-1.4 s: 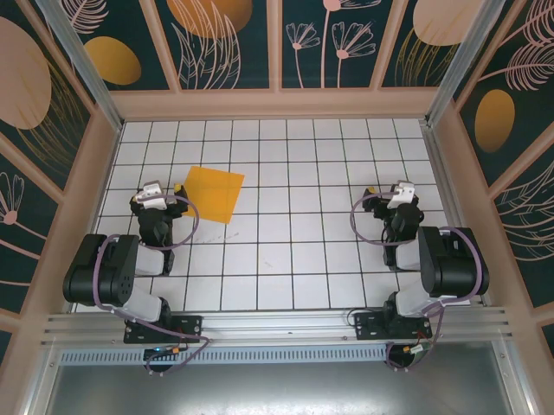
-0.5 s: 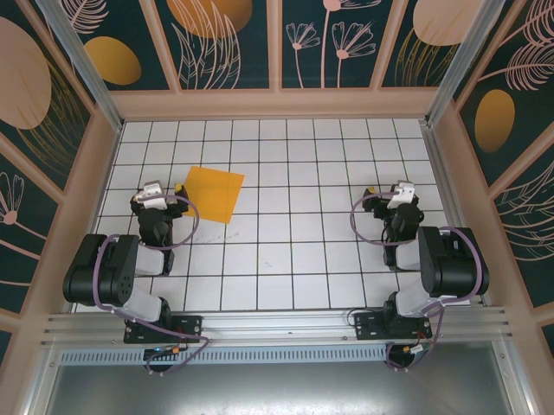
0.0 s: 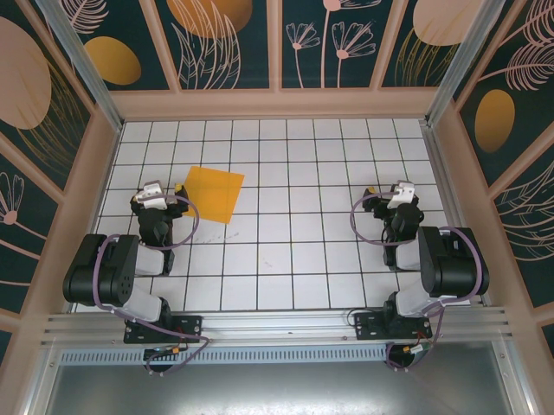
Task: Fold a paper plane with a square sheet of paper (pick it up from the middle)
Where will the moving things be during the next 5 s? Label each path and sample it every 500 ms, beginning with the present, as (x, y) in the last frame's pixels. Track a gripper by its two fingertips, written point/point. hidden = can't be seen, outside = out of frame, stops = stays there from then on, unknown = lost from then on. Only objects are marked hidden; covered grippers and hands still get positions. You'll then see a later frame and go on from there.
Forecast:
orange square paper sheet: (209, 195) (209, 195) (209, 195) (209, 195) (209, 195) (209, 195) (223, 199) (246, 206) (267, 209) (277, 217) (287, 221)
robot's left gripper: (145, 192)/(176, 185) (145, 192)/(176, 185) (145, 192)/(176, 185) (145, 192)/(176, 185) (129, 173)/(159, 159) (156, 192)/(178, 175) (157, 202)/(177, 183) (162, 203)/(182, 185) (178, 206)/(195, 191) (181, 208)/(197, 192) (191, 211)/(202, 196)
robot's right gripper: (373, 187)/(402, 191) (373, 187)/(402, 191) (372, 187)/(401, 191) (372, 180)/(401, 185) (328, 168)/(348, 176) (232, 175)/(246, 179) (204, 184)/(218, 188) (225, 199)/(238, 198) (265, 203)/(278, 200) (255, 219)/(269, 217) (272, 226)/(289, 222)

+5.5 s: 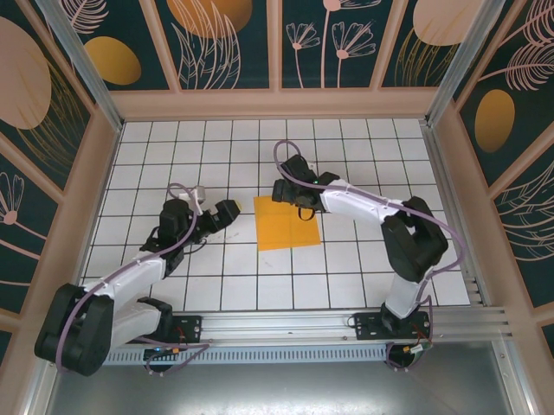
orange square paper sheet: (287, 221) (287, 221) (286, 224) (286, 225) (286, 225) (286, 225) (286, 224) (279, 216) (273, 208) (270, 205) (277, 220)
robot's right gripper: (280, 193)/(306, 198) (272, 212)/(297, 210) (276, 210)/(299, 217) (270, 212)/(299, 214) (268, 216)/(297, 218) (270, 218)/(298, 219) (272, 218)/(297, 219) (275, 217)/(293, 218) (278, 213)/(284, 214) (272, 198)/(278, 202) (278, 211)/(292, 218)

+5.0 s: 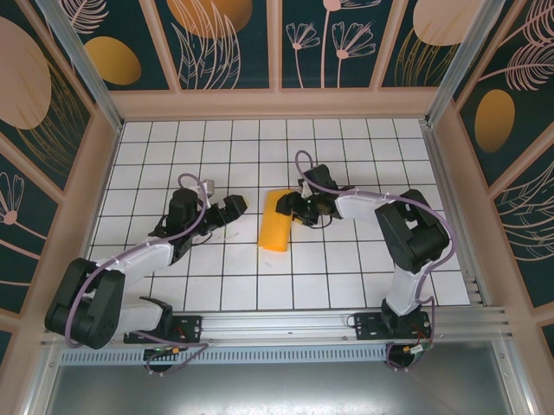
robot's left gripper: (230, 212)/(247, 203) (244, 213)/(260, 205) (244, 213)/(260, 204) (244, 213)/(261, 204) (244, 213)/(260, 204) (246, 213)/(260, 205) (246, 213)/(259, 206) (248, 213)/(260, 206) (264, 211)/(264, 211) (274, 214)/(274, 214) (274, 219)/(274, 219)
robot's right gripper: (278, 211)/(291, 218) (287, 216)/(304, 222) (284, 214)/(299, 220) (283, 210)/(292, 215) (285, 211)/(297, 214) stops

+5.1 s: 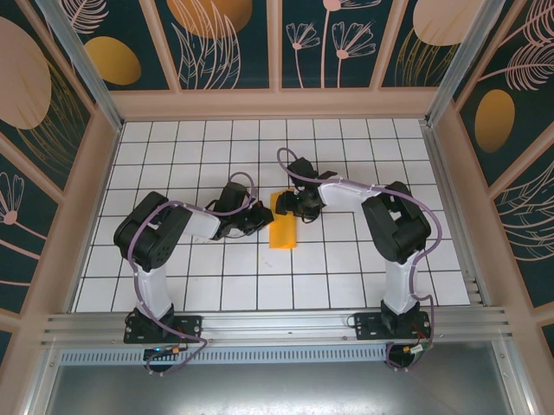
robot's left gripper: (274, 219)/(274, 219) (274, 219)/(274, 219) (274, 219)/(275, 219) (275, 219)/(275, 219) (275, 219)/(275, 219) (274, 210)/(278, 208) (268, 205)/(272, 203) (263, 205)/(267, 202) stops
robot's right gripper: (282, 212)/(301, 215) (296, 197)/(314, 202) (289, 206)/(291, 207) (287, 216)/(289, 218) (293, 221)/(295, 222) (292, 218)/(294, 220) (289, 215)/(292, 217) (287, 215)/(290, 217) (286, 217)/(290, 219) (280, 218)/(286, 220) (280, 219)/(286, 220)

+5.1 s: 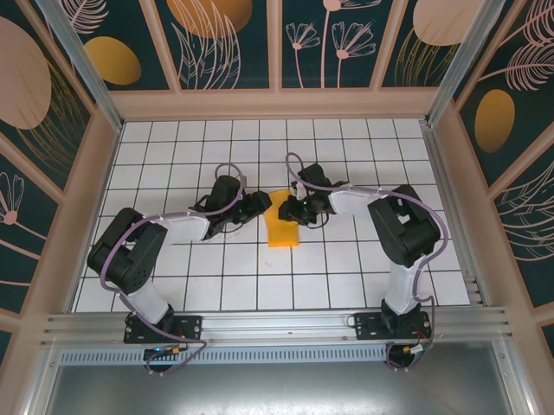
robot's left gripper: (259, 209)/(270, 202) (265, 215)/(277, 205) (283, 206)/(283, 205) (285, 206)/(285, 206) (281, 208)/(281, 208) (275, 212)/(280, 209) (254, 197)/(264, 192) (252, 203)/(262, 198) stops
robot's right gripper: (280, 218)/(287, 220) (288, 210)/(297, 214) (294, 213)/(302, 217) (305, 208)/(314, 216) (296, 211)/(304, 217) (291, 217)/(298, 222) (289, 215)/(298, 221) (283, 215)/(294, 220) stops

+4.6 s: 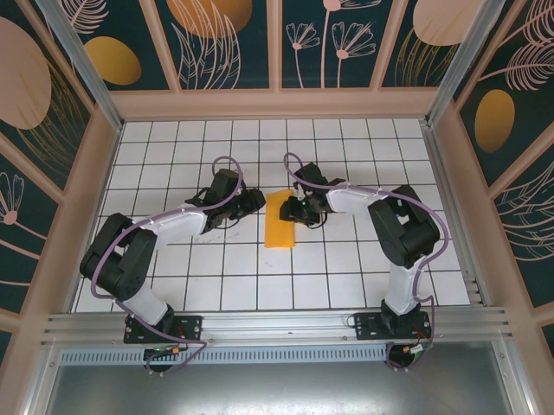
robot's left gripper: (253, 205)/(262, 200) (253, 205)/(262, 200) (244, 205)/(252, 201) (246, 204)/(254, 199) (250, 207)/(257, 203) (256, 209)/(262, 205) (271, 214)/(271, 214) stops
robot's right gripper: (283, 218)/(295, 221) (284, 218)/(295, 221) (283, 218)/(295, 221) (283, 218)/(295, 221) (283, 219)/(295, 221) (283, 219)/(295, 221) (283, 219)/(295, 222) (283, 219)/(295, 222) (289, 206)/(301, 211) (285, 213)/(285, 213) (286, 225)/(287, 225)

